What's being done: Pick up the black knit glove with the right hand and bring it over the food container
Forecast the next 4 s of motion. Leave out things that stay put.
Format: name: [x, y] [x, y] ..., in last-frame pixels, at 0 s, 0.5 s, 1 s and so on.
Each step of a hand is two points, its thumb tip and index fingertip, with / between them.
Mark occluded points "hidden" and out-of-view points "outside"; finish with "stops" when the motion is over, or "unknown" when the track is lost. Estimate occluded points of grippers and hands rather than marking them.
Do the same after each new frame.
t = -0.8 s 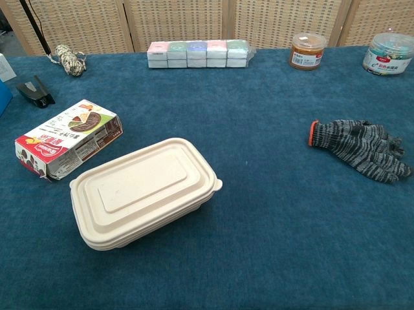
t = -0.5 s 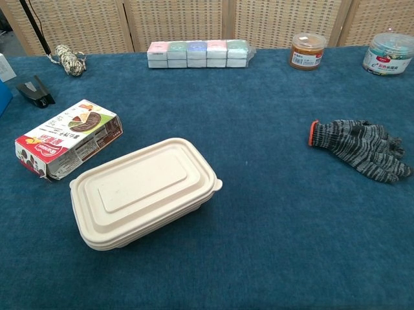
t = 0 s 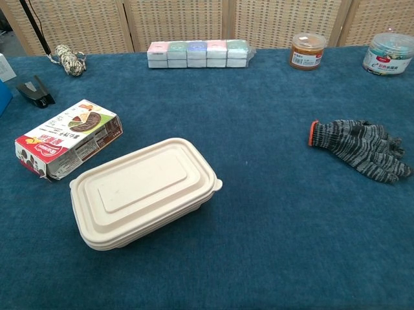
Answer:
black knit glove with orange cuff: [361, 148] [361, 148] [361, 148] [361, 148] [356, 136] [327, 112] [271, 105] [246, 105] [234, 109]
left robot hand: outside outside outside outside outside [4, 127]/[32, 46] [69, 142]/[132, 52] [98, 165]/[171, 73] [118, 173]/[185, 78]
right robot hand: outside [371, 171]/[347, 98] [359, 170]/[339, 105] [346, 161]/[337, 120] [337, 142]/[333, 114] [309, 117]/[303, 88] [254, 109]/[246, 77] [229, 109]/[221, 76] [216, 114]/[208, 81]

